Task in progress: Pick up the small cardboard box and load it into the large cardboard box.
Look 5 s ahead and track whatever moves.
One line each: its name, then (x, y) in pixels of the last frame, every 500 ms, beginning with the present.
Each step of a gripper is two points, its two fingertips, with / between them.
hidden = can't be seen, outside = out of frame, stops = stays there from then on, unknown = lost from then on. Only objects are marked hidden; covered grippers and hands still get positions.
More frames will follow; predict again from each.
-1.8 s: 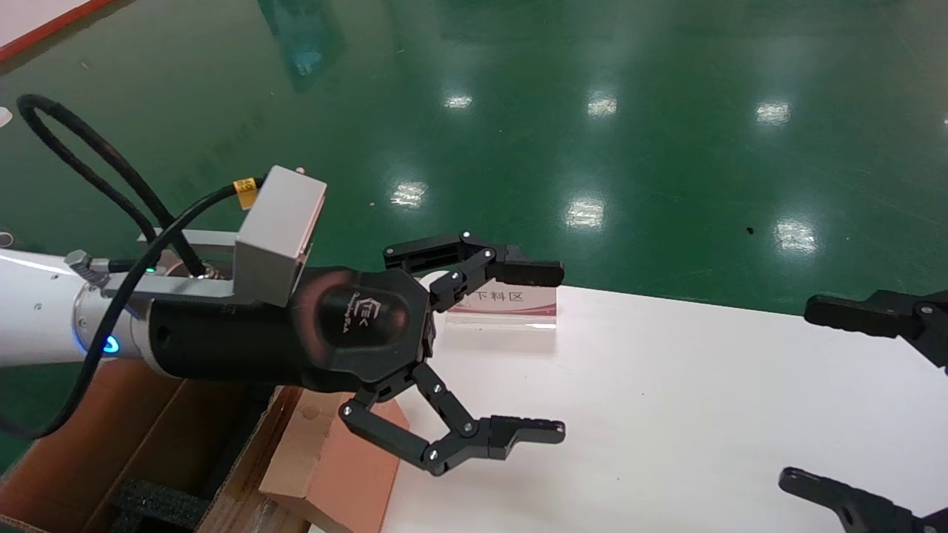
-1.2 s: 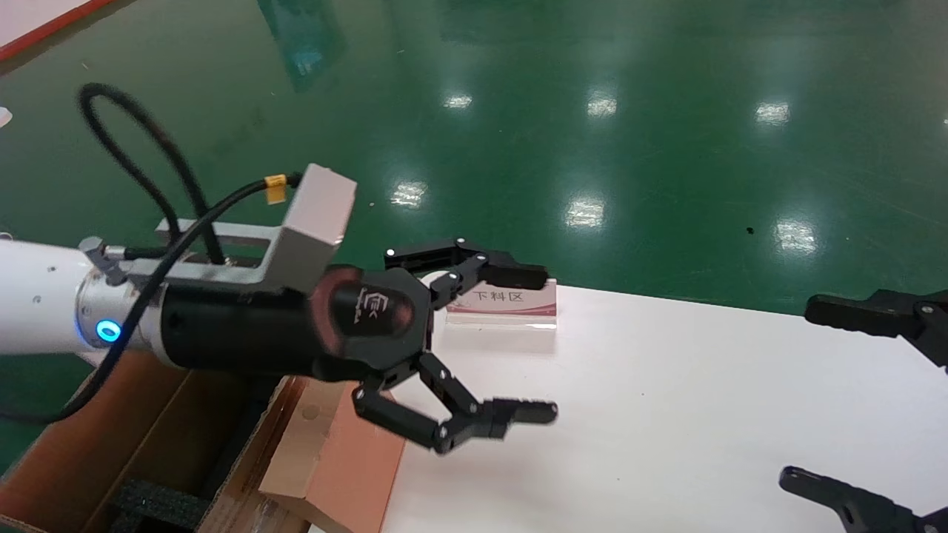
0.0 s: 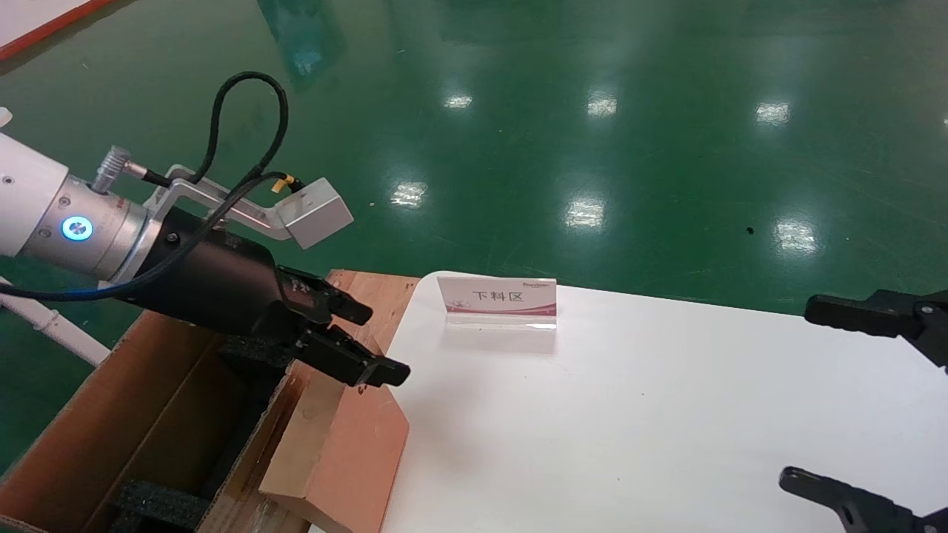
small cardboard box: (336, 444) (336, 444) (336, 444) (336, 444) (333, 444) (330, 444) (330, 444) (334, 411) (338, 370) (276, 227) (177, 239)
robot's left gripper: (409, 367)/(386, 310) (367, 383)/(339, 332) (334, 392)/(303, 342) (354, 417)/(323, 366) (352, 433)/(322, 383) (347, 433)/(317, 384) (348, 434)/(320, 387) (347, 429)/(327, 396) (350, 355)/(340, 341) (286, 189)/(278, 180) (192, 188)/(184, 180)
robot's right gripper: outside outside outside outside outside outside outside outside (921, 507)/(928, 452) (920, 483)/(921, 472) (920, 482)/(921, 473)

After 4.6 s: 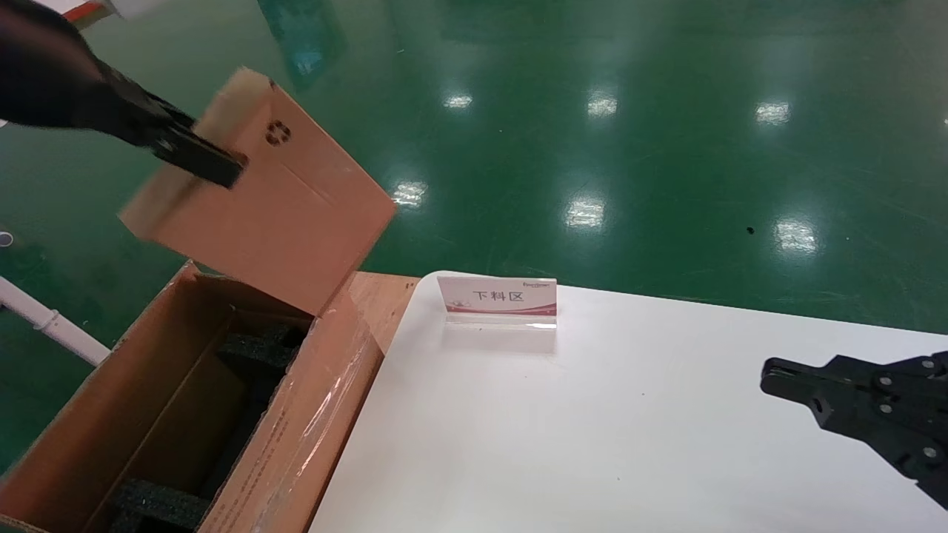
small cardboard box: (261, 194) (156, 250) (107, 342) (99, 373) (111, 385) (114, 392) (118, 397) (120, 400) (116, 370) (118, 368) (122, 376)
large open cardboard box: (193, 429) (193, 429) (193, 429) (193, 429) (193, 429) (190, 431) (183, 434) (173, 432) (168, 424) stops
robot's left gripper: (263, 167)/(254, 158) (179, 212)/(172, 203) (128, 301)/(121, 293) (125, 336)/(118, 330) (130, 350)/(123, 344) (124, 354)/(117, 349) (131, 358)/(124, 353) (142, 350)/(135, 345) (138, 320)/(131, 315) (139, 325)/(132, 320) (142, 329)/(134, 325)
robot's right gripper: (920, 482)/(921, 472) (920, 482)/(921, 473) (920, 482)/(921, 473) (920, 484)/(921, 471) (921, 506)/(927, 453) outside outside outside stops

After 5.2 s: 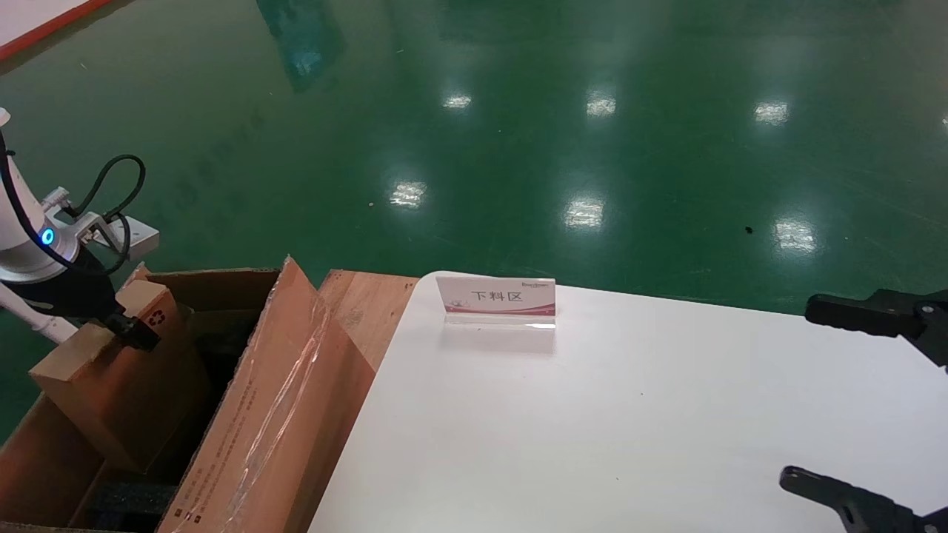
small cardboard box: (123, 376) (127, 379) (186, 430) (198, 435) stops
robot's left gripper: (142, 330)/(135, 325) (144, 331)/(129, 322) (162, 328)/(130, 307) (267, 261)/(235, 224) (329, 226)/(296, 180) (421, 266)/(396, 212) (509, 321)/(492, 252) (567, 377)/(557, 279) (555, 425)/(556, 286) (544, 434)/(546, 286) (549, 432)/(551, 287)

